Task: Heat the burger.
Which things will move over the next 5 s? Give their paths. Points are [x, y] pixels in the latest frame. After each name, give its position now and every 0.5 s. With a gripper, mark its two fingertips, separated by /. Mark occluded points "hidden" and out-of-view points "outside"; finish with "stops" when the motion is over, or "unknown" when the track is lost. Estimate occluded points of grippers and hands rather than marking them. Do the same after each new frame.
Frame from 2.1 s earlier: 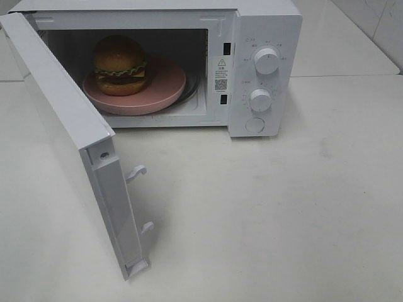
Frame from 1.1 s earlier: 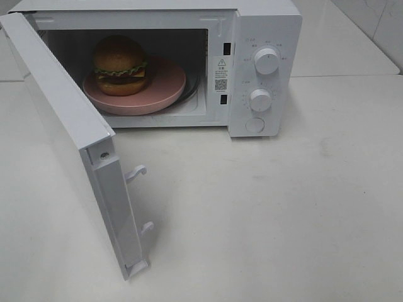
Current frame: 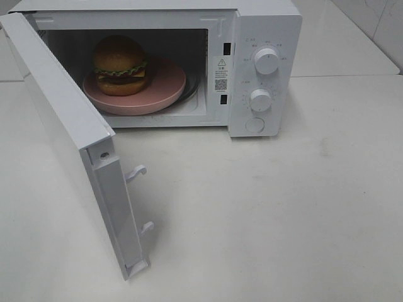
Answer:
white microwave door: [76, 138] [76, 138] [76, 138] [76, 138] [76, 138] [76, 138] [77, 138] [90, 130] [114, 111] [128, 90] [128, 85]
left gripper: outside outside outside outside outside outside outside [52, 99]/[55, 103] [89, 89]/[93, 92] [128, 67]/[132, 69] [144, 63]/[149, 66]

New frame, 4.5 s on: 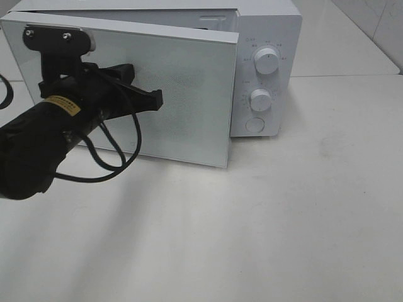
white microwave door: [128, 90] [128, 85] [129, 80] stops
left gripper: [128, 67]/[132, 69] [144, 63]/[149, 66] [160, 60]/[165, 62] [181, 82]/[187, 84] [192, 121]/[200, 124] [120, 111]/[127, 114] outside outside outside outside outside

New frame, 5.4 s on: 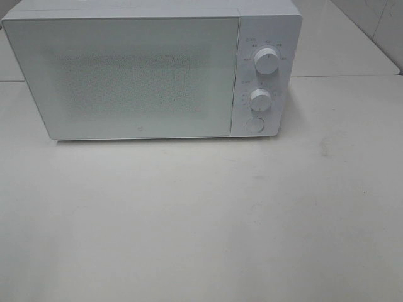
right gripper: outside outside outside outside outside outside [380, 45]/[385, 41] [354, 52]/[360, 49] [320, 77]/[325, 75] [281, 111]/[286, 109] [259, 107]/[269, 107]

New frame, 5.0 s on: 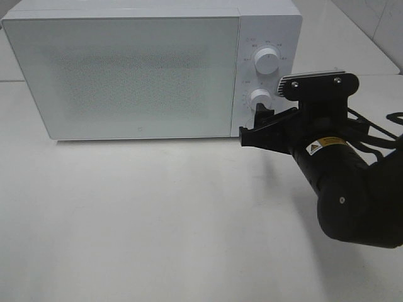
right gripper: [259, 107]/[269, 107] [241, 104]/[281, 104] [237, 101]/[282, 101] [237, 95]/[283, 96] [250, 96]/[271, 97] [252, 93]/[269, 102] [255, 91]/[266, 105] [258, 90]/[262, 109] [262, 90]/[258, 109] stops

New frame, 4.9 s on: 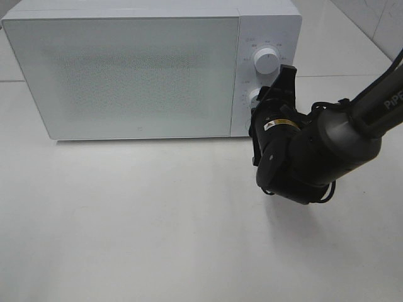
right gripper: [264, 90]/[256, 109] [262, 82]/[254, 117] [252, 100]/[261, 126] [242, 139]/[256, 132] outside outside outside outside outside outside outside

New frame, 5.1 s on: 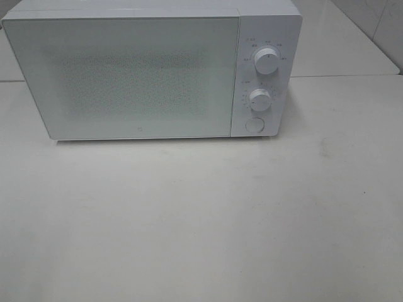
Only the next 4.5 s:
right gripper: outside outside [370, 28]/[376, 22] [342, 56]/[348, 50] [305, 100]/[310, 96] [275, 128]/[280, 125] [265, 134]/[269, 131] [275, 128]/[278, 124] [281, 136]/[282, 132] [273, 142]/[274, 137]

